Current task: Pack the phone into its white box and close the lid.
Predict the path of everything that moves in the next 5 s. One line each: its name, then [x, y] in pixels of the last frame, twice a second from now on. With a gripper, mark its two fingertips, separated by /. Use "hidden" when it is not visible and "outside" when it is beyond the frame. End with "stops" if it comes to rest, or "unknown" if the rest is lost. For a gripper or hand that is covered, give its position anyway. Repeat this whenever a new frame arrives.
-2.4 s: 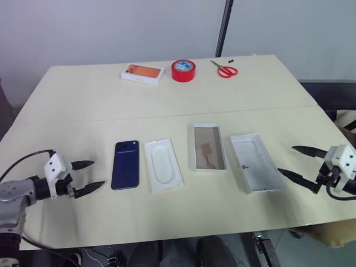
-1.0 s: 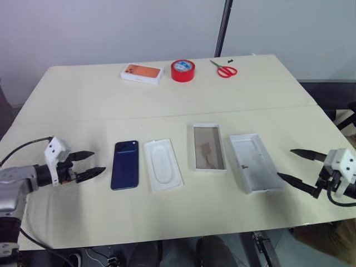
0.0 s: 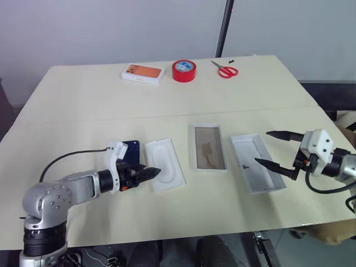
white moulded insert tray: [164, 165] [165, 165] [168, 167] [166, 153] [167, 139] [171, 129] [180, 143] [187, 150] stops
white box base with brown interior: [210, 147] [210, 147] [210, 147] [210, 147] [208, 148] [199, 150] [193, 152] [190, 153] [189, 152] stops
left gripper: [152, 169]/[161, 170] [158, 167]/[168, 161] [157, 166]/[162, 163] [155, 152]/[157, 150] [155, 138]/[157, 137] [159, 129]/[161, 128] [169, 140]/[171, 139] [177, 141]/[185, 138] [168, 138]/[179, 137] [143, 138]/[155, 145] [127, 137]/[141, 149]
right gripper: [266, 133]/[254, 159] [266, 130]/[254, 155] [265, 130]/[253, 155] [235, 143]/[226, 168] [207, 162]/[204, 181] [195, 172]/[194, 176] [209, 158]/[206, 172] [222, 144]/[217, 161] [215, 138]/[208, 152] [194, 151]/[191, 157] [179, 158]/[179, 159]

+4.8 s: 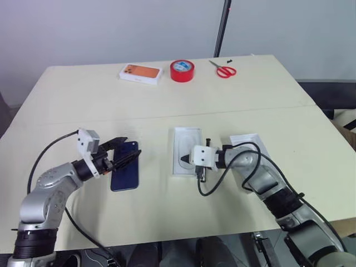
dark blue phone: [126, 165] [126, 165] [126, 166] [126, 166] [127, 164] [128, 164] [127, 164] [133, 155] [135, 149] [133, 148] [134, 145]
white moulded insert tray: [187, 151] [186, 151] [186, 151] [186, 151] [186, 151] [186, 151] [186, 151] [186, 151] [185, 150] [182, 148] [173, 148]
white box base with brown interior: [187, 152] [186, 152] [186, 152] [186, 152] [186, 152] [186, 152] [186, 152] [186, 152] [185, 152] [182, 149] [173, 150]
left gripper: [127, 138]/[141, 150] [123, 141]/[135, 150] [111, 164]/[115, 161] [116, 164]/[126, 160] [124, 164]/[134, 159] [127, 169]/[131, 167] [127, 167]/[130, 166] [134, 159]/[136, 157] [136, 153]/[139, 152] [134, 152]/[137, 151] [135, 150]/[138, 148]
right gripper: [181, 158]/[181, 160] [171, 155]/[171, 156] [148, 147]/[148, 149] [135, 158]/[135, 160] [137, 158]/[137, 159] [140, 154]/[140, 156] [147, 135]/[144, 141] [170, 153]/[168, 168] [183, 168]/[182, 181] [180, 173]/[179, 176] [171, 169]/[170, 176]

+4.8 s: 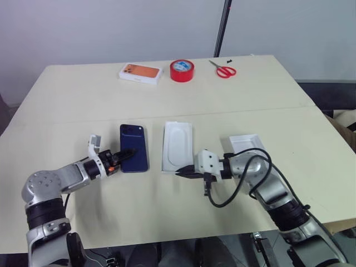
dark blue phone: [133, 148] [135, 141] [137, 134] [140, 137] [144, 139] [163, 150] [169, 152] [170, 152] [178, 152] [201, 149] [204, 149]
white moulded insert tray: [177, 146] [166, 151] [166, 151] [166, 151] [166, 151] [166, 151] [169, 152] [170, 152] [178, 152] [201, 149] [204, 149]
white box base with brown interior: [177, 148] [167, 152] [167, 152] [167, 152] [167, 152] [167, 152] [169, 153] [170, 153] [178, 152] [201, 150] [204, 150]
left gripper: [134, 152]/[137, 151] [136, 146]/[139, 145] [139, 139]/[142, 137] [141, 142]/[144, 140] [144, 144]/[147, 142] [158, 151]/[165, 148] [153, 150]/[159, 143] [135, 141]/[140, 137] [162, 162]/[164, 160] [188, 161]/[190, 159] [190, 163]/[192, 162]
right gripper: [176, 171]/[175, 174] [164, 167]/[164, 179] [167, 138]/[165, 149] [171, 140]/[171, 142] [173, 140]/[173, 141] [195, 141]/[195, 142] [192, 141]/[192, 142] [190, 144]/[190, 145] [195, 152]/[195, 153] [220, 153]/[220, 154] [223, 160]/[223, 161]

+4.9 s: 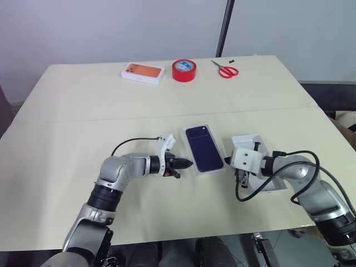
dark blue phone: [204, 149] [203, 149] [203, 149] [203, 149] [203, 149] [203, 149] [203, 149] [202, 148] [198, 148] stops
white moulded insert tray: [204, 149] [203, 149] [203, 149] [203, 149] [203, 149] [203, 149] [203, 149] [202, 148] [198, 148] stops
white box base with brown interior: [204, 150] [204, 150] [204, 150] [204, 150] [204, 150] [204, 150] [204, 150] [202, 149] [198, 149] stops
white box lid with blue phone picture: [257, 163] [257, 163] [257, 163] [257, 163] [257, 163] [256, 163] [252, 156] [205, 121] [186, 126] [180, 142] [182, 144]
left gripper: [191, 164]/[194, 163] [185, 160]/[186, 159] [160, 127]/[170, 136] [155, 140]/[159, 156] [162, 142]/[166, 161] [162, 141]/[168, 159] [162, 140]/[168, 157] [151, 121]/[160, 133] [145, 119]/[155, 128] [150, 124]/[155, 129] [165, 136]/[168, 137]
right gripper: [224, 159]/[224, 160] [220, 163]/[220, 164] [250, 132]/[238, 151] [249, 162]/[234, 174] [249, 164]/[234, 172] [244, 172]/[238, 176] [241, 170]/[238, 172] [198, 134]/[196, 133] [183, 133]/[181, 131] [179, 145]/[177, 143] [182, 146]/[180, 143]

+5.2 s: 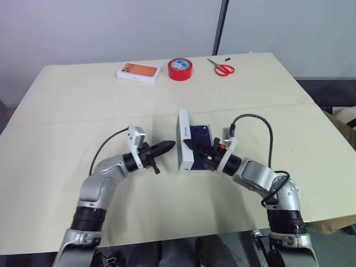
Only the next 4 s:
white box base with brown interior: [199, 149] [203, 149] [203, 149] [203, 149] [205, 149] [208, 149] hidden hidden hidden
white box lid with blue phone picture: [185, 141] [194, 142] [194, 146] [196, 146] [201, 146] [207, 147] stops
left gripper: [174, 142]/[176, 143] [192, 139]/[194, 140] [193, 138]/[194, 139] [175, 142]/[177, 143] [184, 146]/[185, 147] [193, 141]/[195, 142] [198, 140]/[200, 141] [192, 138]/[196, 140] [148, 129]/[161, 135]
right gripper: [185, 142]/[183, 140] [227, 130]/[225, 128] [232, 136]/[230, 134] [215, 138]/[214, 139] [214, 140]/[213, 141] [216, 142]/[214, 143] [214, 146]/[213, 148] [216, 147]/[213, 149] [236, 134]/[222, 145]

